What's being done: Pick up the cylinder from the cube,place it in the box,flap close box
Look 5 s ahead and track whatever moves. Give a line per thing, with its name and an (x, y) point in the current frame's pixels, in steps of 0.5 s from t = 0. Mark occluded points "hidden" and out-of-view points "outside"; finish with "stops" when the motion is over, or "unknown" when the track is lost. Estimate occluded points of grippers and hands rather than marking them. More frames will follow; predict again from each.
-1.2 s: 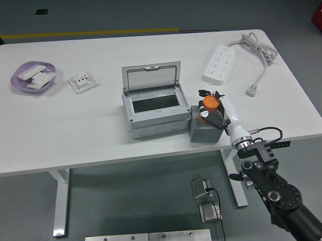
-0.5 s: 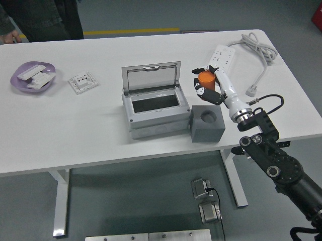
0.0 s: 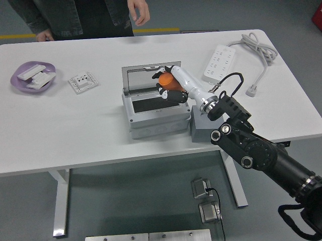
orange cylinder: (170, 83) (160, 87) (160, 91) (160, 96) (155, 106) stops
transparent hinged box lid: (151, 77) (151, 77) (151, 77) (151, 77) (151, 77) (151, 77) (152, 79) (152, 84) (153, 86) (153, 91) (155, 99)
white and black robot hand: (157, 85) (149, 93) (147, 96) (148, 99) (145, 98) (147, 79) (153, 67) (155, 79) (155, 87) (154, 98) (154, 105)

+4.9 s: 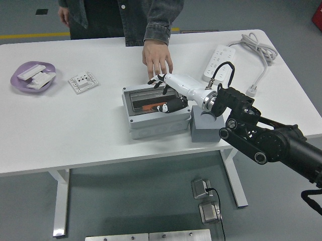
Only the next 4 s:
white and black robot hand: (152, 108) (164, 94) (205, 84) (246, 81) (275, 83) (292, 80) (309, 78) hidden (304, 75)

